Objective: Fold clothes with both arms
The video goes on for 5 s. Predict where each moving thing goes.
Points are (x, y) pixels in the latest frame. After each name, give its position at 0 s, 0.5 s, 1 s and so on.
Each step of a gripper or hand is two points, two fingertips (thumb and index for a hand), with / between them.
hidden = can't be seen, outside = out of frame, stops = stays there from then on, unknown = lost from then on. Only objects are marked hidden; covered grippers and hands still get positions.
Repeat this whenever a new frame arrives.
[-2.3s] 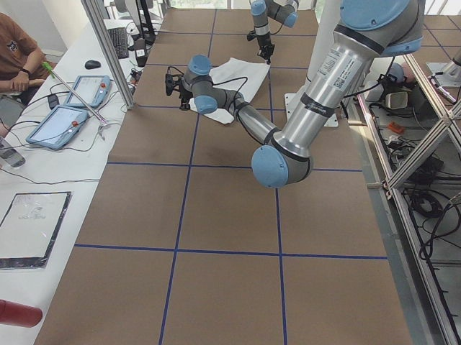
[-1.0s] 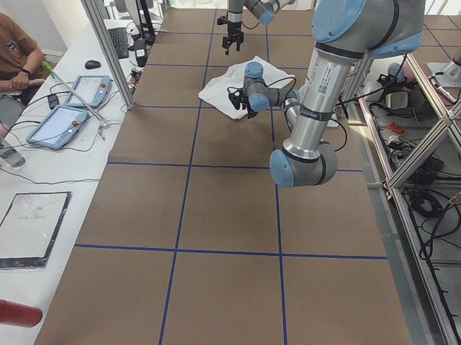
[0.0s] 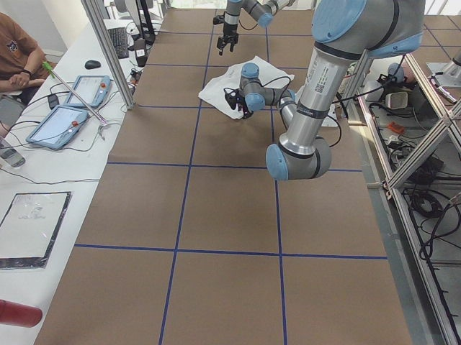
white cloth: (245, 86) (245, 86) (243, 88) (240, 90) (223, 100) (216, 104) stops
robot's left gripper: (245, 119)/(240, 111) (242, 118)/(237, 111) (239, 119)/(236, 114) (218, 118)/(218, 117) (178, 119)/(178, 118) (163, 115)/(163, 113) (165, 113)/(164, 104) (167, 114)/(165, 105) (167, 115)/(166, 105) (168, 117)/(166, 108) (171, 117)/(169, 107)
robot's right gripper: (222, 56)/(231, 52) (222, 58)/(232, 54) (223, 58)/(232, 55) (223, 59)/(233, 55) (224, 60)/(234, 56) (232, 69)/(241, 65) (245, 82)/(255, 78) (250, 87)/(260, 83) (247, 90)/(256, 86) (250, 89)/(251, 88) (249, 87)/(250, 87)

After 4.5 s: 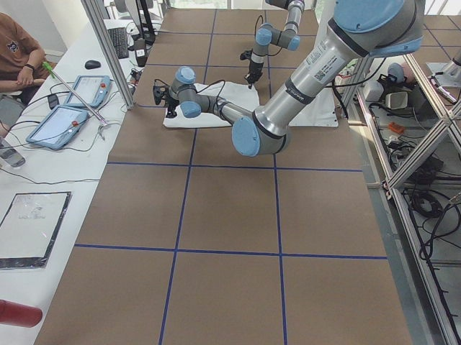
white cloth: (214, 104) (215, 104) (215, 103) (216, 103) (217, 103) (217, 103) (222, 103) (227, 103) (231, 102) (229, 102) (224, 102)
robot's left gripper: (168, 117)/(166, 108) (172, 116)/(171, 107) (202, 114)/(199, 104) (238, 115)/(233, 106) (260, 124)/(254, 116) (264, 125)/(258, 117) (266, 124)/(261, 119) (266, 117)/(265, 116) (279, 101)/(279, 101) (262, 90)/(262, 89) (230, 96)/(229, 96)
robot's right gripper: (250, 89)/(251, 88) (249, 87)/(250, 86) (255, 84)/(255, 83) (257, 83)/(257, 83) (257, 83)/(258, 83) (257, 83)/(258, 83) (257, 83)/(258, 83) (259, 83)/(259, 82) (272, 77)/(272, 77) (257, 68)/(258, 68) (228, 69)/(229, 69)

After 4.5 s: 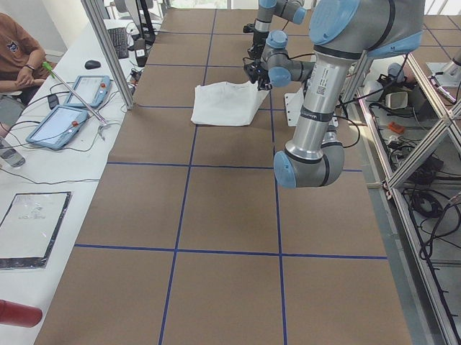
white cloth: (228, 102) (223, 102) (218, 103) (214, 103) stops
human hand on the right: (17, 80)/(20, 86) (17, 80)/(20, 86) (17, 80)/(20, 86) (16, 79)/(20, 86) (15, 77)/(19, 84) (14, 76)/(17, 82) (13, 78)/(17, 85) (13, 79)/(18, 86) (22, 76)/(26, 83) (37, 68)/(40, 75) (47, 62)/(48, 69)
human hand on the left: (35, 80)/(44, 81) (35, 80)/(44, 81) (35, 80)/(44, 81) (35, 80)/(44, 81) (35, 79)/(44, 81) (35, 79)/(44, 80) (35, 79)/(44, 80) (38, 77)/(46, 79) (40, 74)/(48, 76) (42, 71)/(49, 74) (43, 69)/(49, 73)
robot's left gripper: (259, 90)/(259, 90) (227, 97)/(227, 97) (208, 105)/(207, 105) (199, 112)/(198, 110) (191, 120)/(188, 107) (189, 129)/(190, 113) (177, 155)/(187, 140) (162, 181)/(177, 165) (173, 197)/(187, 179) (183, 192)/(197, 173) (187, 199)/(200, 180)
robot's right gripper: (254, 67)/(255, 67) (226, 69)/(226, 69) (209, 75)/(209, 75) (196, 82)/(197, 81) (184, 74)/(191, 70) (184, 56)/(191, 50) (192, 30)/(196, 24) (210, 15)/(211, 9) (222, 7)/(222, 0) (225, 6)/outside (228, 5)/outside

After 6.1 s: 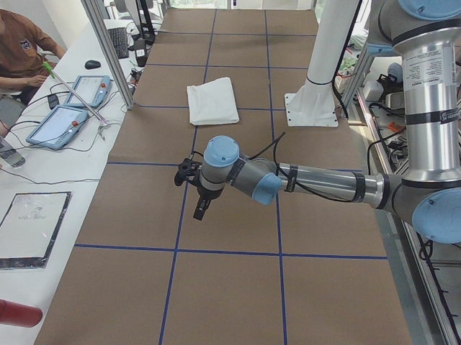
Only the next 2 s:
robot's left gripper: (199, 216)/(209, 194) (199, 217)/(209, 195) (200, 227)/(209, 204) stops

